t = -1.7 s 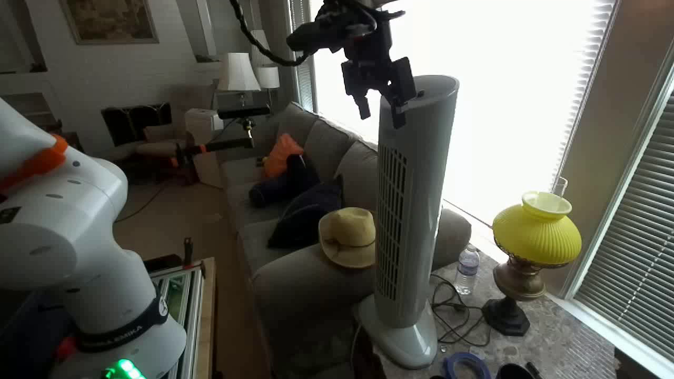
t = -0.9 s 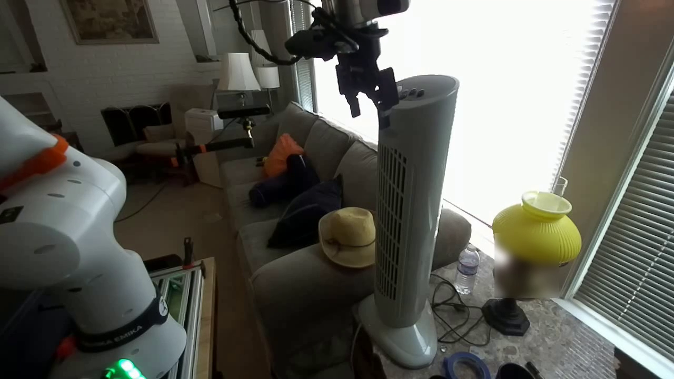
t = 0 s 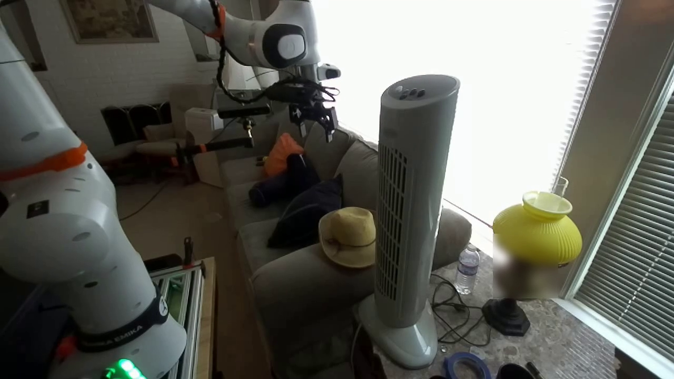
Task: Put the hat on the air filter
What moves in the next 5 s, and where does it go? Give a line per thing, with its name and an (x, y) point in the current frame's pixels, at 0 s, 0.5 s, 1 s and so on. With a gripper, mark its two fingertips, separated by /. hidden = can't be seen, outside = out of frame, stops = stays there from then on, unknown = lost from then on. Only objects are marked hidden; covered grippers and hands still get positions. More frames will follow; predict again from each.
gripper: (329, 142)/(305, 138) (347, 160)/(321, 161) (356, 174)/(331, 180) (347, 188)/(322, 193) (346, 191)/(322, 196) (346, 205)/(323, 211) (345, 212)/(324, 221) (347, 211)/(328, 221) (346, 216)/(332, 223) (347, 215)/(334, 222) (345, 216)/(337, 220)

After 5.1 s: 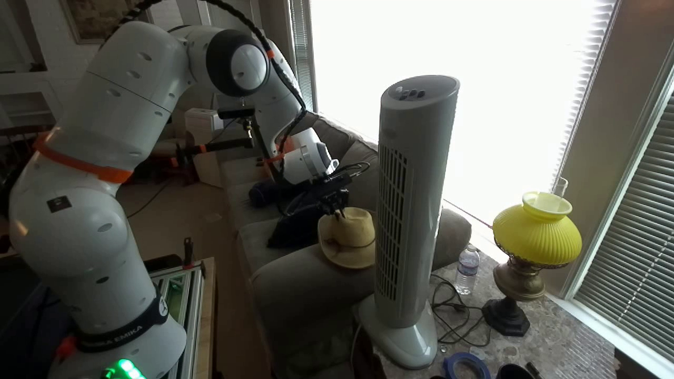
straw hat: (349, 238) (346, 227) (343, 204) (335, 163) (316, 121) (298, 81) (290, 42) (296, 14) (299, 12) (327, 9) (362, 22)
gripper: (344, 217)/(339, 219) (341, 214)/(340, 215) (347, 179)/(345, 180) (335, 134)/(334, 135) (314, 87)/(312, 88) (286, 47)/(285, 48) outside outside outside outside outside

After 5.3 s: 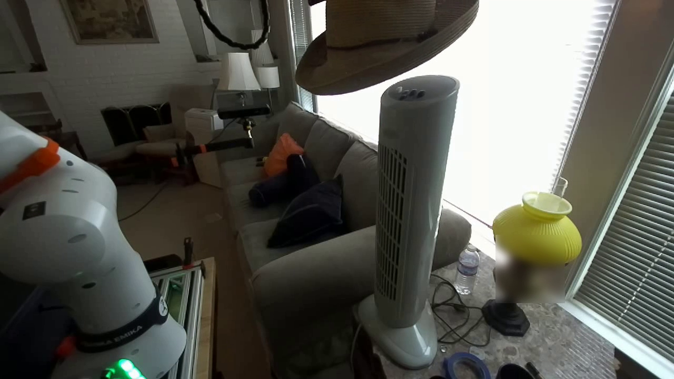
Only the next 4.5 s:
straw hat: (385, 37) (397, 60) (408, 75) (421, 78) (424, 79) (425, 83) (423, 93) (420, 107) (420, 122) (420, 122)
gripper: outside (375, 11)/(374, 15) (388, 26)/(387, 30) (400, 31)/(399, 35) (403, 36)/(402, 39) (404, 41)/(403, 44) (400, 57)/(399, 60) (403, 58)/(397, 68) outside/(362, 28) outside

